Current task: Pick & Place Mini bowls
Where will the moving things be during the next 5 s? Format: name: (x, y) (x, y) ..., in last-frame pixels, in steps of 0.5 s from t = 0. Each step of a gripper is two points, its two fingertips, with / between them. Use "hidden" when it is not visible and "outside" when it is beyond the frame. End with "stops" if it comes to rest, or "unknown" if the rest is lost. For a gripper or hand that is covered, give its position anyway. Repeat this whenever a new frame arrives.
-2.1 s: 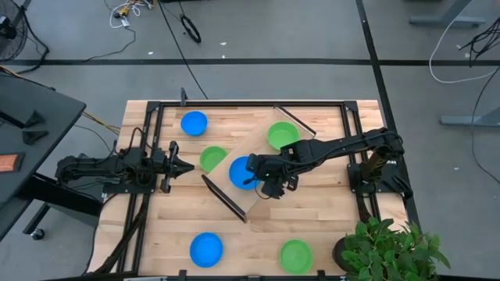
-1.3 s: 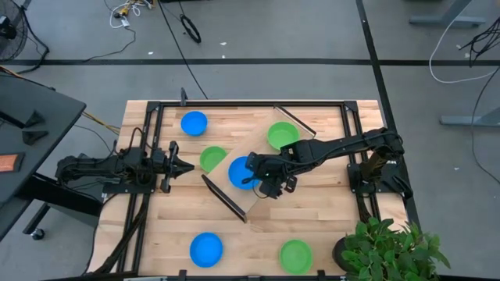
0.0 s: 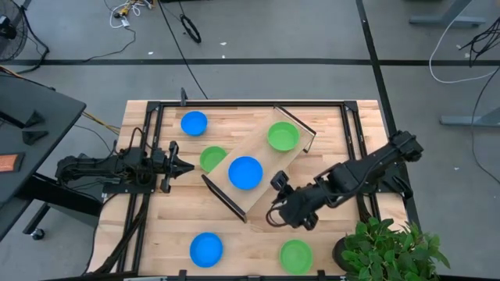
robot's right gripper: (278, 209)/(273, 203) (284, 225)/(282, 217) (292, 245)/(289, 237) (295, 244)/(294, 236) (301, 243)/(301, 236) (297, 250)/(298, 243) (295, 252)/(296, 241) (294, 250)/(295, 239) (294, 246)/(294, 238) stops

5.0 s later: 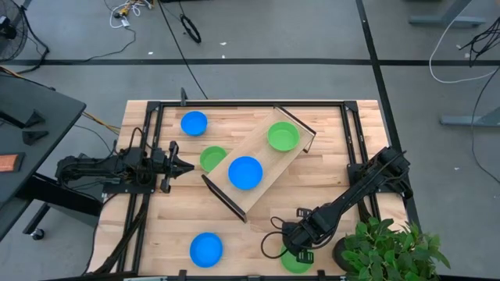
green mini bowl: (297, 256) (297, 256) (297, 257) (297, 258) (300, 247) (300, 222) (291, 194) (288, 166) (285, 139) (282, 118) (284, 124)
robot's right gripper: (297, 245)/(297, 240) (297, 246)/(297, 239) (297, 243)/(297, 242) (297, 243)/(297, 243) (302, 234)/(302, 234) (304, 208)/(304, 208) (297, 179)/(297, 179) (295, 155)/(295, 155) (294, 127)/(294, 127) (298, 115)/(298, 115) (300, 120)/(300, 120)

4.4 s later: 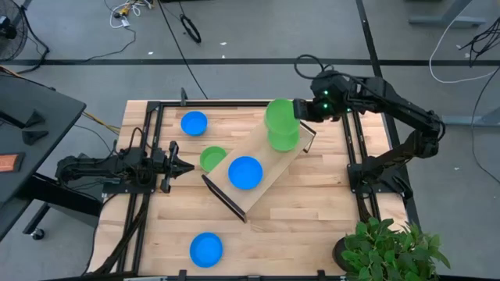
green mini bowl: (282, 117) (284, 122) (285, 128) (285, 132) (284, 133) stops
robot's right gripper: (298, 116)/(298, 116) (299, 118)/(299, 118) (301, 127)/(301, 127) (299, 130)/(299, 130) (297, 131)/(297, 131) (298, 131)/(298, 131) (298, 131)/(299, 131) (295, 132)/(301, 131) (299, 132)/(303, 131) (293, 127)/(295, 126) (294, 122)/(295, 122)

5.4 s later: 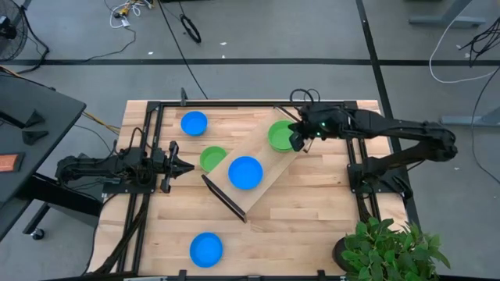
robot's right gripper: (289, 125)/(289, 125) (293, 132)/(293, 132) (294, 136)/(294, 136) (296, 137)/(296, 137) (294, 137)/(294, 137) (289, 140)/(290, 139) (297, 130)/(298, 129) (312, 121)/(312, 119) (332, 116)/(333, 114) (355, 112)/(355, 110) (374, 115)/(374, 114)

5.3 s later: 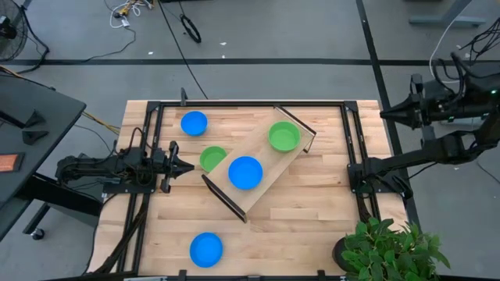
robot's right gripper: (379, 116)/(379, 115) (380, 119)/(380, 118) (380, 119)/(380, 118) (380, 116)/(380, 114) (381, 114)/(380, 113) (381, 114)/(380, 113) (381, 114)/(380, 113) (386, 114)/(386, 112) (410, 112)/(409, 110) (421, 111)/(420, 109) (421, 111)/(420, 109)

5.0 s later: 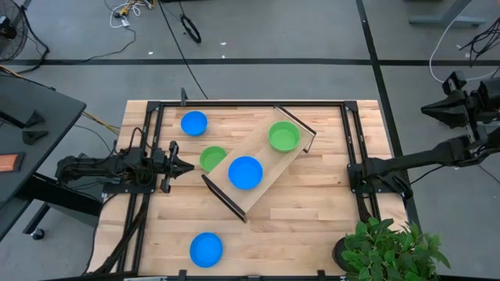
robot's right gripper: (421, 111)/(420, 109) (421, 111)/(420, 109) (414, 117)/(414, 115) (414, 117)/(414, 115) (414, 117)/(414, 115) (395, 125)/(394, 124) (381, 131)/(381, 130) (377, 129)/(377, 128) stops

